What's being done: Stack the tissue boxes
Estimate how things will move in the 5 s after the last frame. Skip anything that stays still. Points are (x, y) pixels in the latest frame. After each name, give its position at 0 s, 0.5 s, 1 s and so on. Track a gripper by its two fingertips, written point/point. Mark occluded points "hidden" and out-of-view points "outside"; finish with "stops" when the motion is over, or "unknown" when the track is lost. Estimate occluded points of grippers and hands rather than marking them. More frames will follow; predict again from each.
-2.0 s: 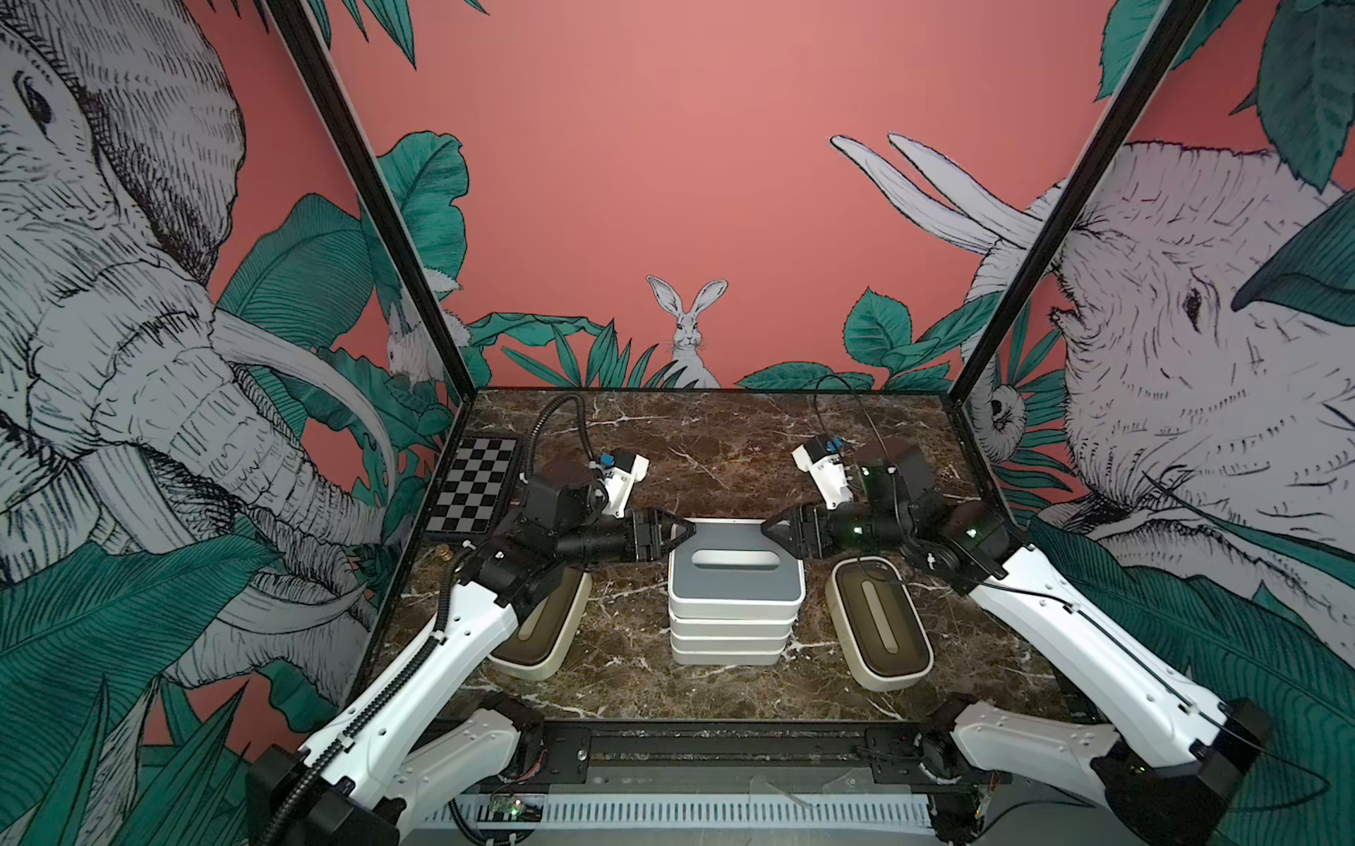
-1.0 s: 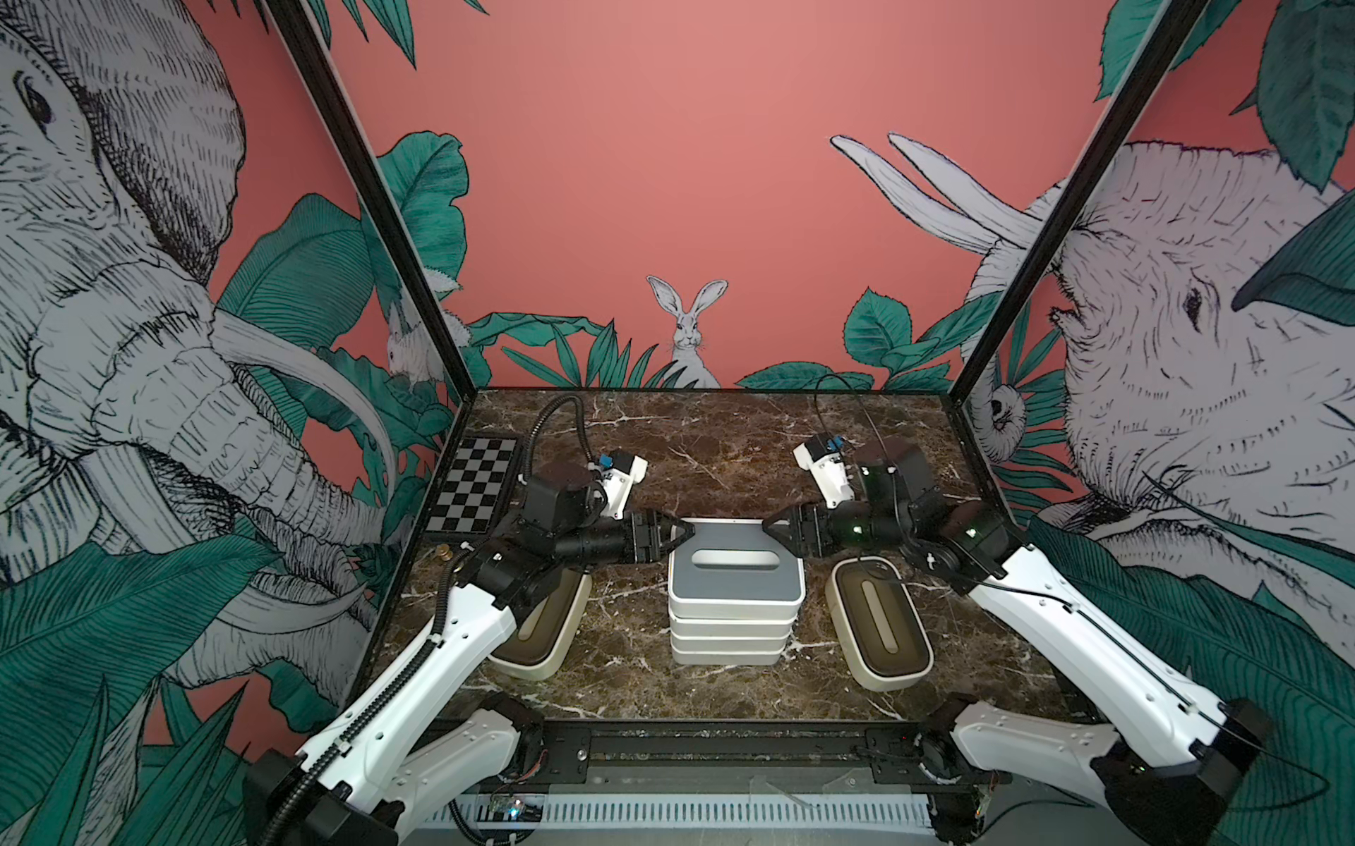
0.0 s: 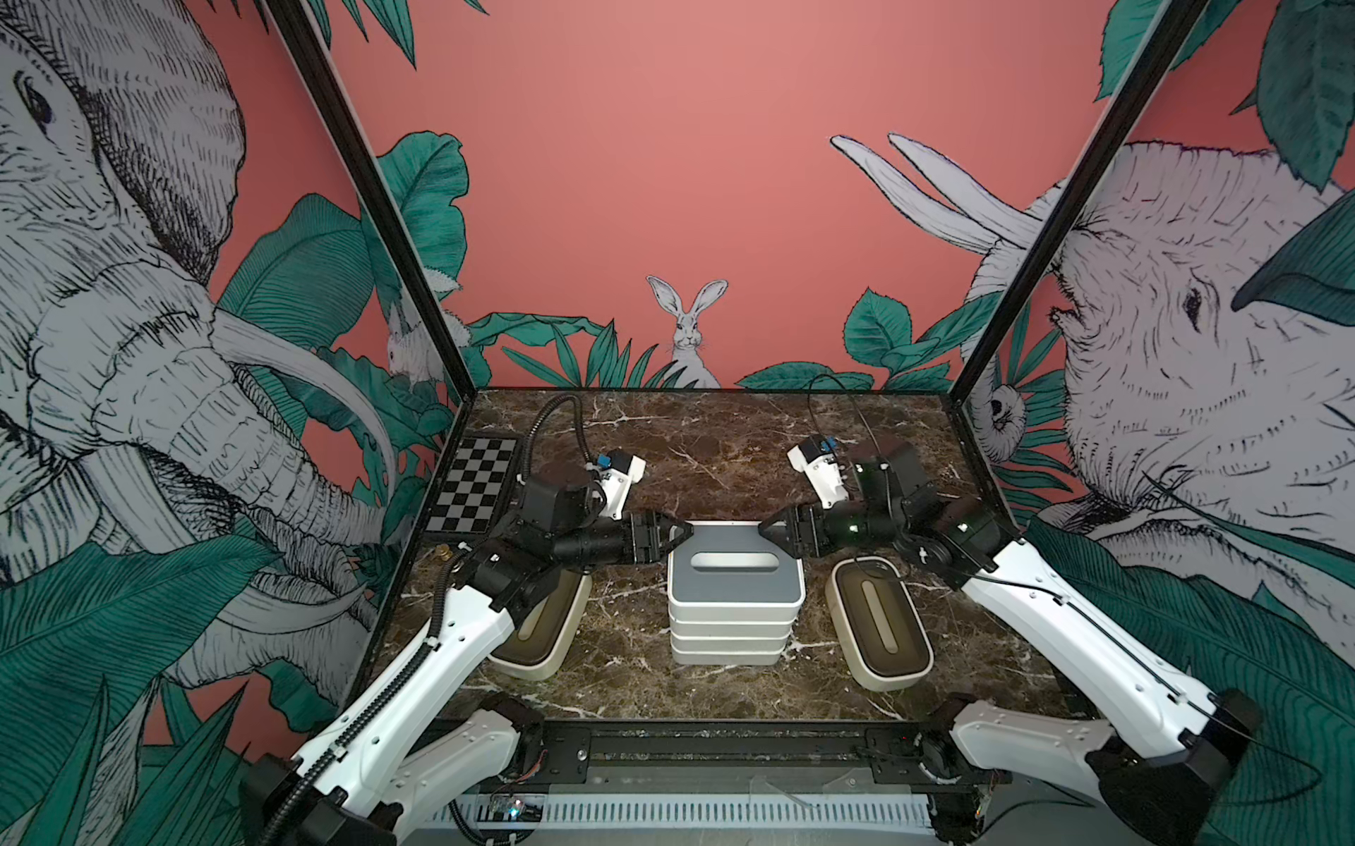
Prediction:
cream tissue box with brown lid: (540, 620) (540, 620) (538, 620) (538, 620) (536, 620) (546, 621) (554, 620) (556, 621) (562, 625) (565, 630) (576, 541)
robot's left gripper: (668, 534)/(691, 531) (655, 531)/(681, 529) (592, 547)/(633, 542) (544, 605)/(598, 603) (547, 603)/(596, 604) (550, 607)/(595, 607) (572, 597)/(609, 597) (570, 601)/(607, 601) (570, 616)/(608, 618) (577, 615)/(605, 617) (587, 527)/(615, 534)
robot's right gripper: (759, 530)/(784, 522) (789, 537)/(817, 530) (823, 559)/(863, 554) (807, 520)/(852, 507) (804, 507)/(845, 496) (799, 503)/(839, 495) (796, 500)/(835, 493) (793, 495)/(830, 489) (788, 494)/(825, 489) (795, 483)/(829, 481) (797, 465)/(831, 465)

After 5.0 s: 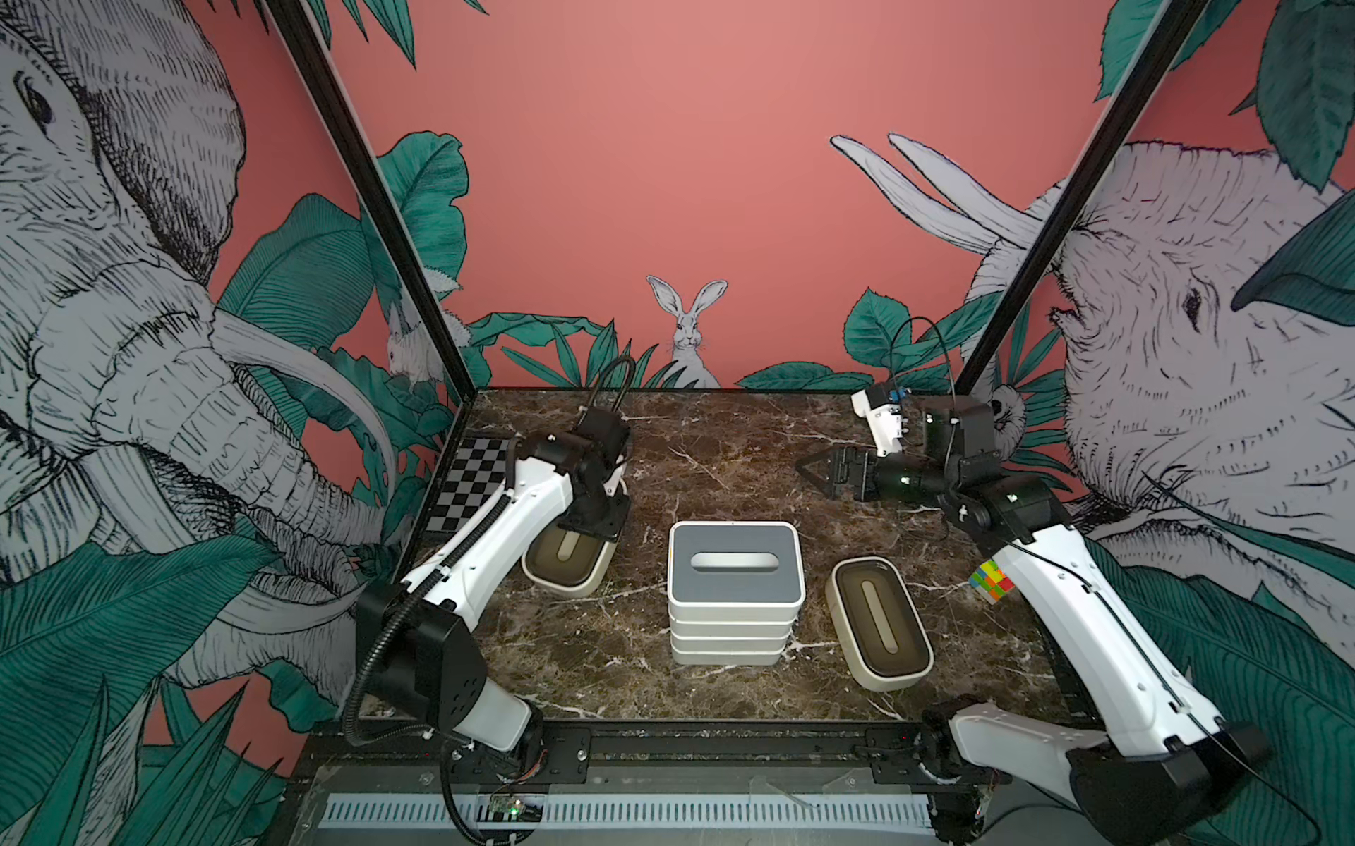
cream tissue box with brown lid: (576, 541) (622, 448) (707, 461) (728, 488) (739, 512) (748, 531) (749, 530) (749, 529) (749, 531) (751, 526) (764, 522)
robot's left gripper: (588, 526)/(615, 533) (630, 439)/(655, 455) (709, 452)/(730, 478) (736, 497)/(749, 531) (741, 516)/(752, 552) (748, 530)/(757, 566) (753, 535)/(761, 573) (751, 534)/(759, 572) (749, 542)/(755, 580) (753, 538)/(758, 576) (771, 535)/(775, 573)
robot's right gripper: (797, 465)/(831, 465) (807, 505)/(840, 499) (813, 513)/(846, 506) (838, 509)/(875, 506) (844, 527)/(880, 525) (843, 533)/(875, 530) (838, 533)/(857, 524) (825, 517)/(836, 511) (821, 513)/(825, 508) (817, 515)/(819, 511) (814, 516)/(817, 515)

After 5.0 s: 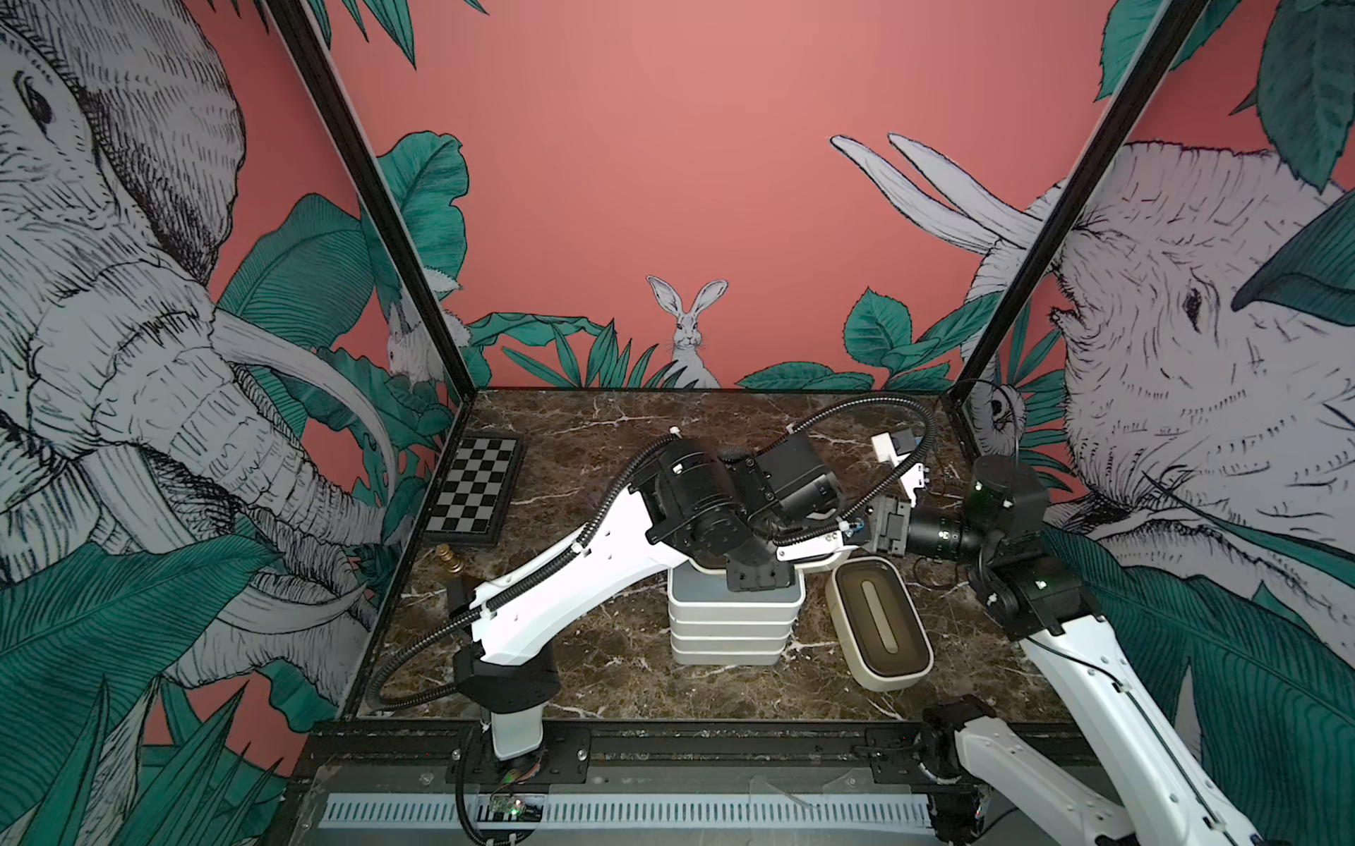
cream tissue box with brown lid: (764, 522) (766, 522) (762, 520) (764, 517) (761, 510) (758, 510) (742, 531) (737, 539) stops
robot's left gripper: (771, 535)/(775, 573) (770, 531)/(773, 569) (769, 528)/(774, 575) (767, 513)/(777, 571) (635, 513)/(678, 539) (650, 510)/(689, 513) (660, 526)/(694, 529) (658, 545)/(690, 547) (658, 550)/(690, 551) stops
robot's right gripper: (814, 516)/(817, 515) (815, 515)/(818, 517) (814, 512)/(818, 515) (813, 513)/(818, 515) (812, 502)/(816, 508) (810, 502)/(810, 517) (792, 523)/(792, 539) (788, 531)/(788, 546) (788, 536)/(788, 552) stops

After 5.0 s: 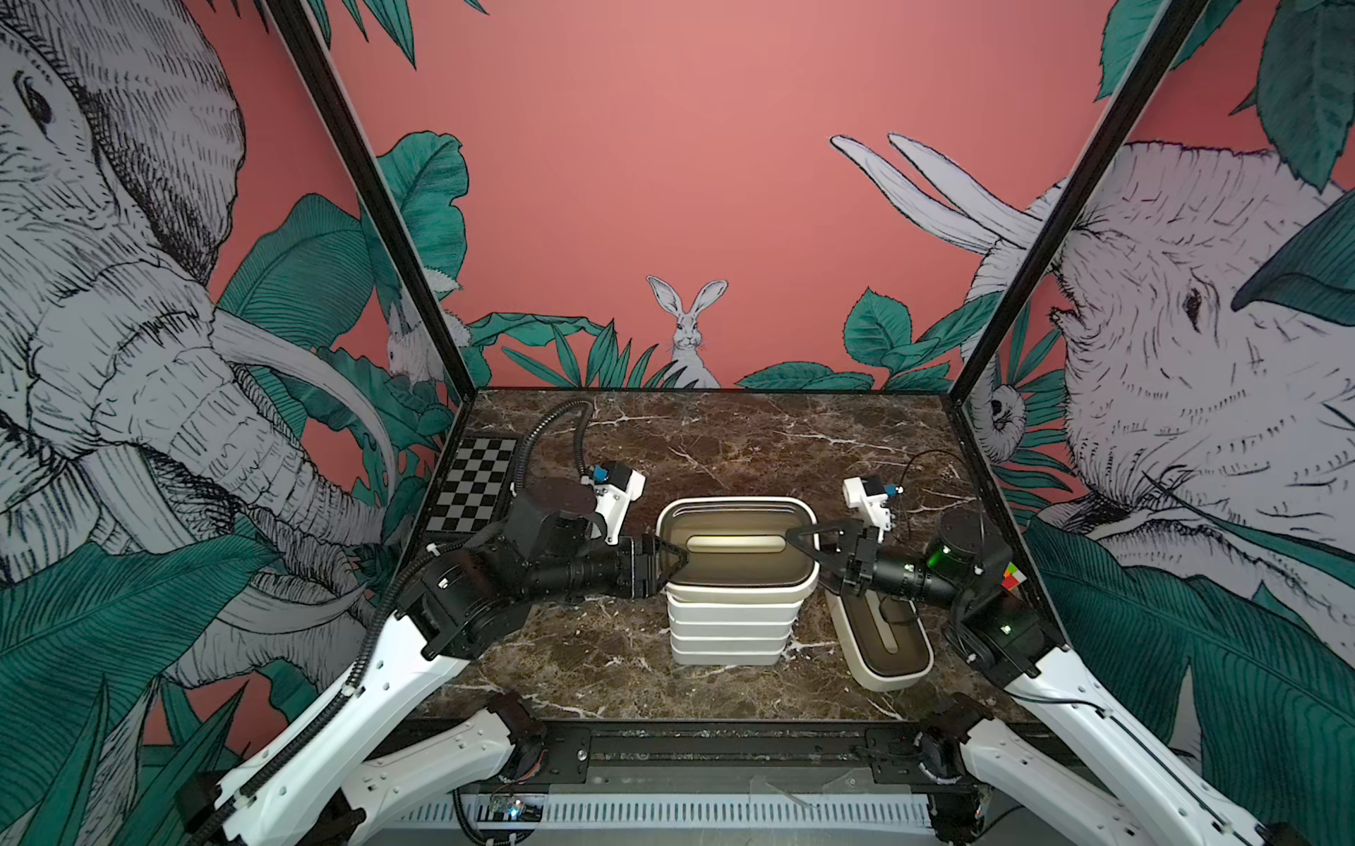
robot's right gripper: (787, 541)/(787, 557) (787, 546)/(788, 561) (787, 556)/(791, 572) (789, 552)/(802, 568) (804, 549)/(828, 560) (809, 546)/(825, 556) (839, 591)/(839, 591) (788, 613)/(799, 612) (782, 603)/(798, 600) (793, 596)/(807, 589) (809, 551)/(835, 543)

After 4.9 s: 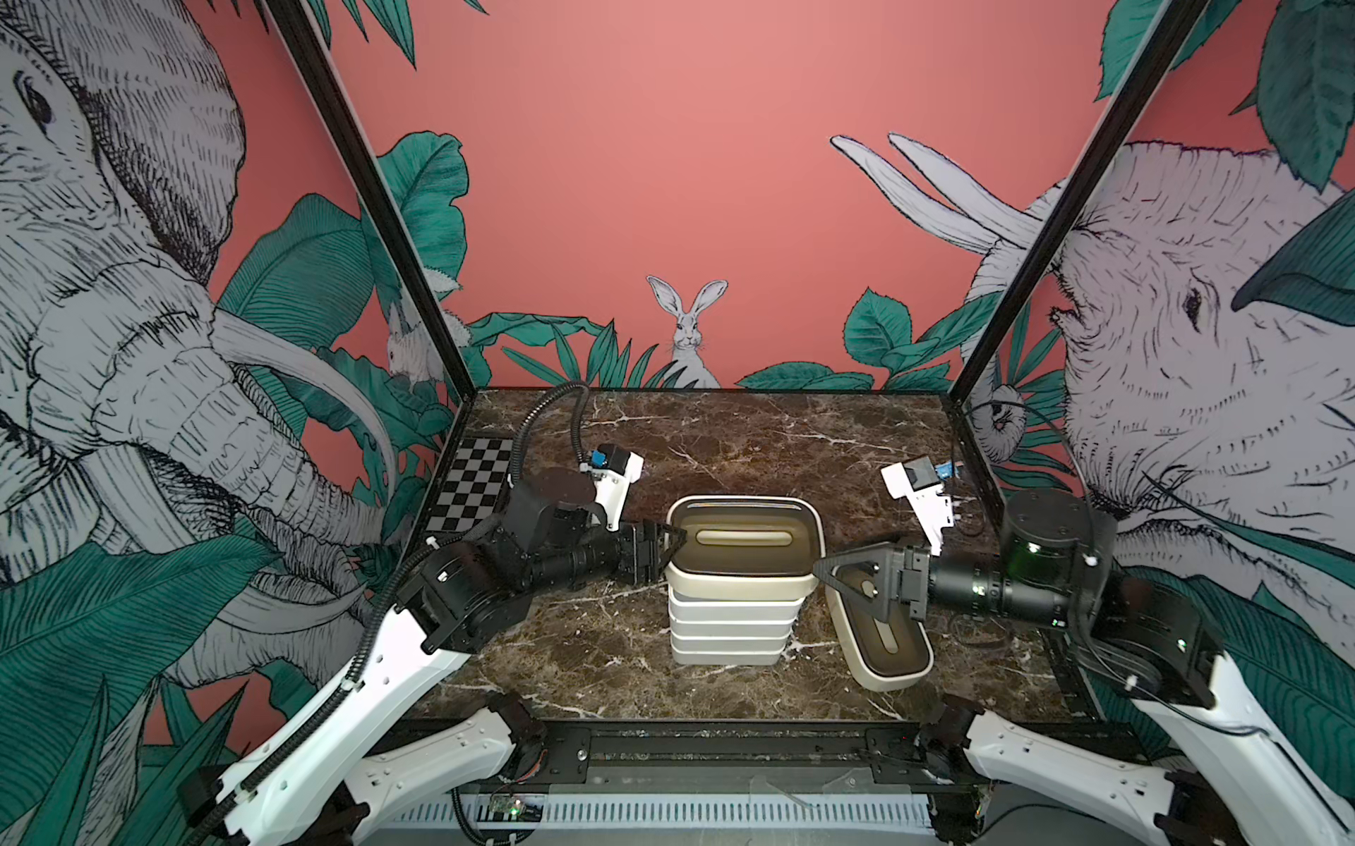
cream tissue box with brown lid: (879, 622) (879, 622) (879, 622) (879, 622) (879, 622) (879, 622) (880, 622) (884, 620) (858, 560) (824, 486) (790, 412)
robot's left gripper: (654, 532)/(685, 536) (651, 531)/(682, 536) (643, 532)/(676, 538) (648, 535)/(681, 541) (627, 489)/(682, 517) (687, 480)/(729, 525) (682, 475)/(724, 521) (677, 471)/(721, 516) (668, 440)/(720, 476) (622, 443)/(670, 438) (632, 439)/(674, 434)
robot's right gripper: (810, 564)/(831, 551) (785, 547)/(814, 548) (816, 531)/(847, 531) (827, 543)/(863, 548) (875, 568)/(932, 580) (848, 621)/(889, 623) (833, 619)/(870, 619) (844, 617)/(870, 617) (875, 523)/(901, 525) (840, 427)/(860, 410) (782, 450)/(791, 422)

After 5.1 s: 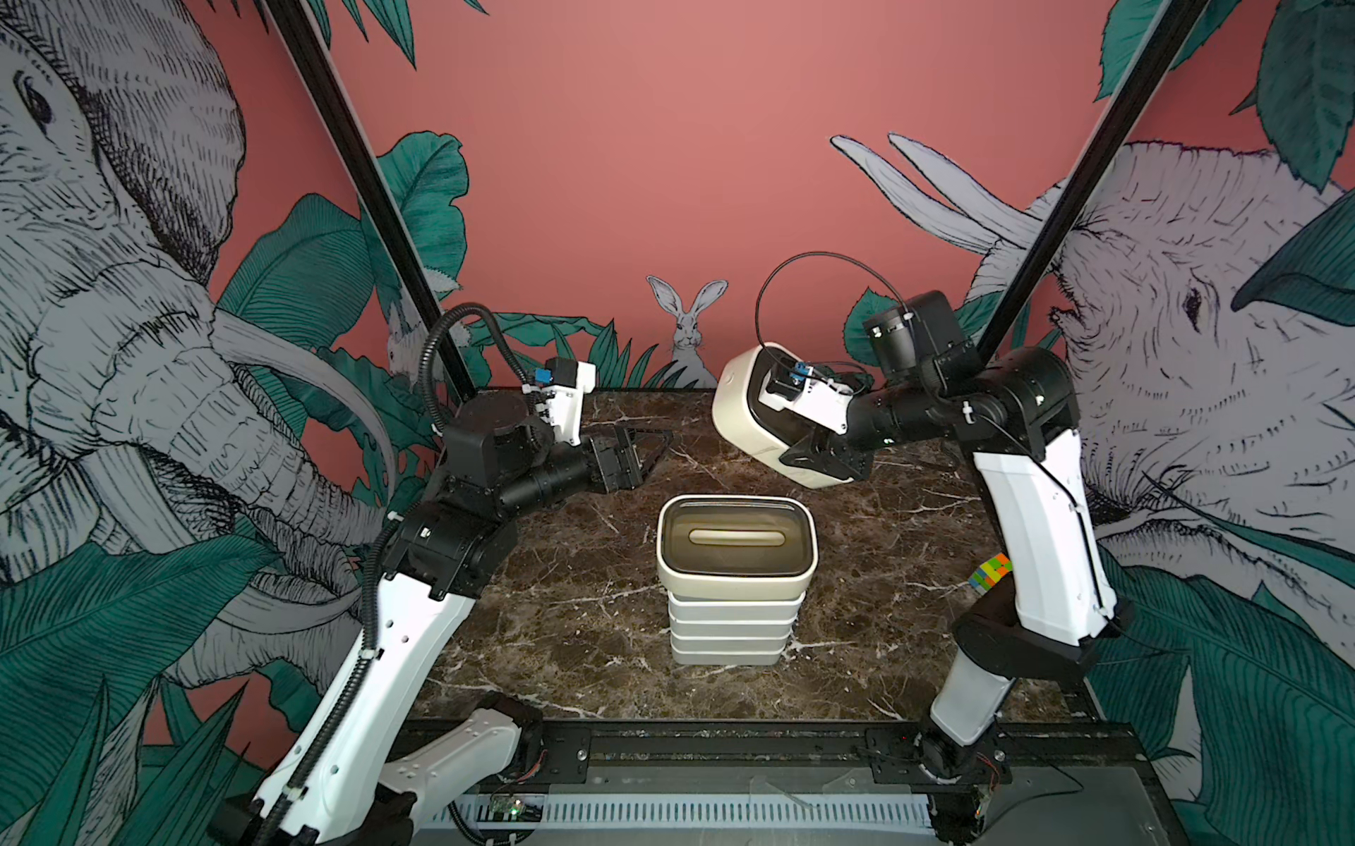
cream tissue box with brown lid: (788, 417) (777, 444) (779, 442) (781, 441) (782, 441) (783, 440) (771, 430) (760, 421) (733, 440) (746, 486) (749, 497)
robot's left gripper: (630, 436)/(670, 434) (653, 419)/(684, 411) (683, 432)/(711, 425) (704, 437)/(732, 430) (713, 436)/(737, 428) (722, 452)/(748, 445) (723, 446)/(748, 437) (708, 434)/(730, 420) (671, 463)/(687, 452) (684, 506)/(691, 483) (686, 521)/(690, 497)
robot's right gripper: (781, 459)/(788, 428) (778, 494)/(782, 459) (778, 493)/(782, 459) (778, 495)/(781, 461) (776, 495)/(780, 461) (778, 495)/(781, 461) (774, 490)/(785, 434) (823, 462)/(863, 398) (863, 452)/(912, 443) (850, 487)/(866, 489) (840, 507)/(856, 511)

